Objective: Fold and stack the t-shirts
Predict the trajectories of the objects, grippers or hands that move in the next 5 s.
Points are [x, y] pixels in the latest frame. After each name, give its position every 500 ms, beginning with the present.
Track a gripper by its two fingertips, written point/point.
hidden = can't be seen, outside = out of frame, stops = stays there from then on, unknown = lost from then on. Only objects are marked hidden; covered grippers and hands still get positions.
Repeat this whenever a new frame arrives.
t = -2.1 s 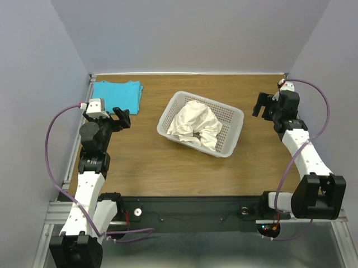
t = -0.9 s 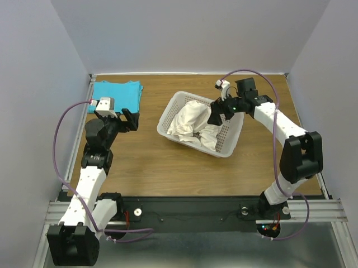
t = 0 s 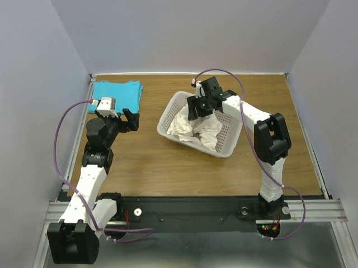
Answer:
white t-shirt: [195, 125] [192, 117] [180, 73] [174, 100] [168, 128] [167, 151] [170, 154] stops
white perforated plastic basket: [200, 124] [200, 124] [200, 124] [200, 124] [200, 124] [200, 124] [201, 123] [204, 118] [205, 116] stops
robot's left gripper: [120, 113]/[138, 113] [112, 110]/[131, 110] [107, 111]/[127, 109] [103, 111]/[123, 108] [97, 112]/[118, 107] [97, 112]/[118, 107] [98, 111]/[119, 108] [100, 111]/[120, 108] [101, 111]/[122, 108] [105, 111]/[125, 109] [106, 111]/[126, 109]
robot's right gripper: [189, 118]/[198, 116] [185, 92]/[185, 92] [184, 38]/[184, 38] [195, 11]/[195, 10] [151, 80]/[151, 80] [158, 139]/[158, 139] [176, 148]/[176, 148] [186, 156]/[188, 137] [210, 120]/[218, 104] [229, 105]/[239, 95] [226, 107]/[227, 106]

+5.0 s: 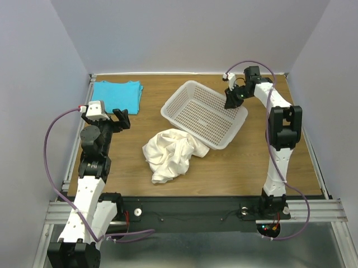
white perforated plastic basket: [204, 114] [249, 102] [270, 101] [270, 101] [270, 101] [270, 101] [271, 98] [276, 92] [282, 89] stops
robot's left gripper: [106, 111]/[126, 109] [107, 111]/[127, 110] [108, 112]/[128, 110] [108, 111]/[128, 110] [108, 111]/[128, 110] [108, 111]/[127, 109] [108, 111]/[128, 109] [108, 111]/[128, 110] [109, 111]/[128, 110] [109, 111]/[129, 110] [119, 112]/[137, 113]
robot's right gripper: [226, 107]/[227, 106] [272, 104]/[274, 103] [290, 105]/[298, 105] [286, 101]/[297, 99] [241, 102]/[256, 99] [236, 113]/[248, 111] [248, 108]/[249, 108] [255, 98]/[256, 98] [260, 96]/[262, 95] [254, 94]/[266, 90] [239, 93]/[254, 81]

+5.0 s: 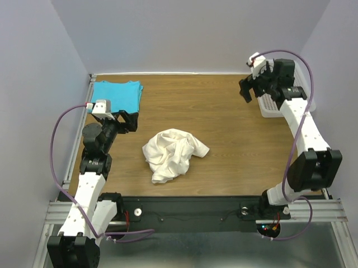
white t-shirt: [172, 153] [172, 153] [172, 153] [172, 152] [176, 143] [184, 133] [201, 125] [206, 128] [188, 145] [182, 148] [183, 144]
robot's left gripper: [119, 112]/[137, 113] [130, 116]/[145, 118] [133, 120]/[147, 122] [138, 123]/[151, 126] [155, 122]/[166, 130] [180, 124]/[193, 132] [201, 121]/[201, 121] [205, 106]/[205, 106] [159, 125]/[159, 125] [141, 124]/[141, 124] [143, 124]/[143, 124]
robot's right gripper: [239, 93]/[254, 81] [198, 145]/[197, 130] [188, 155]/[188, 144] [184, 142]/[184, 142] [187, 104]/[187, 104] [192, 99]/[192, 99] [209, 92]/[209, 92] [217, 70]/[217, 70] [173, 106]/[178, 102] [210, 115]/[218, 105] [214, 136]/[217, 129]

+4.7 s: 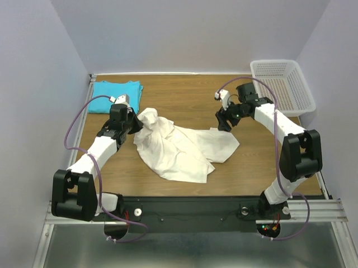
white t-shirt: [181, 147] [184, 142] [186, 137] [187, 133] [183, 132] [182, 132] [182, 132] [182, 131] [185, 128] [187, 125] [186, 122]
robot's left gripper: [141, 123]/[141, 123] [143, 124]/[143, 124] [143, 125]/[143, 125] [143, 126]/[143, 126] [134, 120]/[144, 116] [148, 115]/[161, 116] [175, 142]/[187, 144] [182, 146]/[194, 151] [196, 130]/[207, 137] [200, 130]/[210, 136] [187, 125]/[199, 130]
robot's right gripper: [218, 129]/[224, 120] [212, 138]/[215, 133] [216, 134]/[216, 134] [227, 94]/[227, 94] [224, 94]/[239, 87] [216, 132]/[222, 120] [221, 138]/[227, 128] [226, 129]/[226, 129] [219, 86]/[219, 86] [216, 77]/[216, 77] [212, 64]/[229, 60]

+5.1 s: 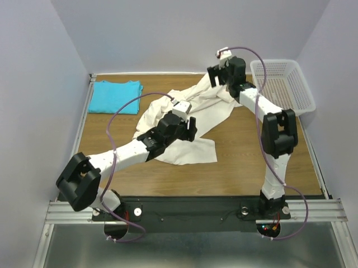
white t-shirt: [186, 121] [186, 121] [186, 121] [186, 121] [197, 123] [204, 127] [204, 127] [204, 127] [204, 128] [203, 129] [204, 134]
robot's left gripper: [184, 125]/[196, 129] [169, 135]/[182, 137] [164, 138]/[177, 139] [162, 138]/[175, 139] [160, 139]/[173, 140] [162, 143]/[174, 143] [159, 167]/[169, 163] [163, 170]/[171, 166] [168, 167]/[168, 167] [162, 166]/[162, 166] [154, 170]/[154, 170]
robot's right gripper: [212, 77]/[227, 70] [228, 103]/[239, 102] [229, 107]/[236, 108] [232, 110]/[232, 110] [244, 130]/[244, 130] [246, 141]/[259, 133] [259, 147]/[269, 139] [256, 146]/[266, 138] [262, 148]/[272, 142] [262, 148]/[270, 144] [270, 150]/[270, 150]

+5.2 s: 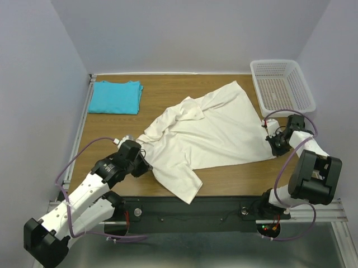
robot's left gripper: [151, 167]/[151, 167] [145, 168]/[145, 168] [141, 150]/[157, 146] [171, 108]/[184, 118] [192, 109]/[199, 118] [199, 113]/[206, 120] [199, 119]/[202, 122] [199, 121]/[199, 121] [183, 100]/[189, 104] [184, 105]/[190, 110] [187, 107]/[187, 107]
robot's right gripper: [274, 154]/[274, 154] [280, 159]/[280, 159] [268, 146]/[277, 140] [245, 142]/[250, 138] [245, 138]/[250, 136] stops

